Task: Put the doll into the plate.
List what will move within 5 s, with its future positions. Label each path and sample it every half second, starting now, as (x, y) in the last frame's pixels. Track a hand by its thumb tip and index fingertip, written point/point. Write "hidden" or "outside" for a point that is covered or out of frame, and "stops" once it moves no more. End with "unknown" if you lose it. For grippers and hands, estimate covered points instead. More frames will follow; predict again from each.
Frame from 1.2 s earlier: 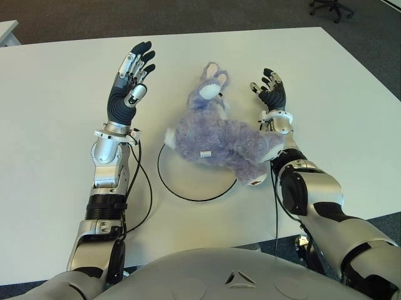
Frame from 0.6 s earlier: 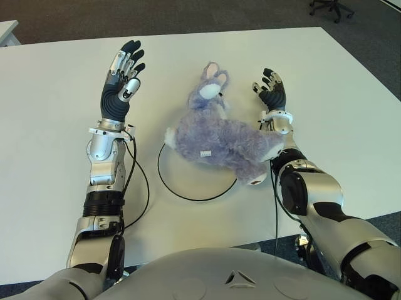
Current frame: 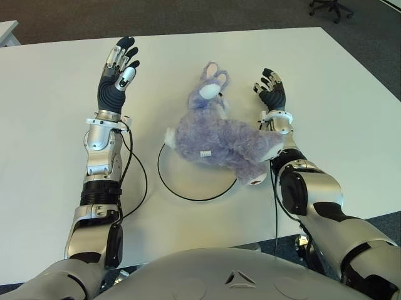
left robot hand: (133, 68)/(127, 37) (135, 63)/(128, 40) (136, 59)/(129, 42) (138, 59)/(130, 47) (138, 64)/(132, 54) (136, 65)/(128, 56) (135, 68)/(128, 60) (133, 71)/(126, 62) (132, 73)/(126, 66) (132, 73)/(125, 67) (130, 73)/(123, 68)

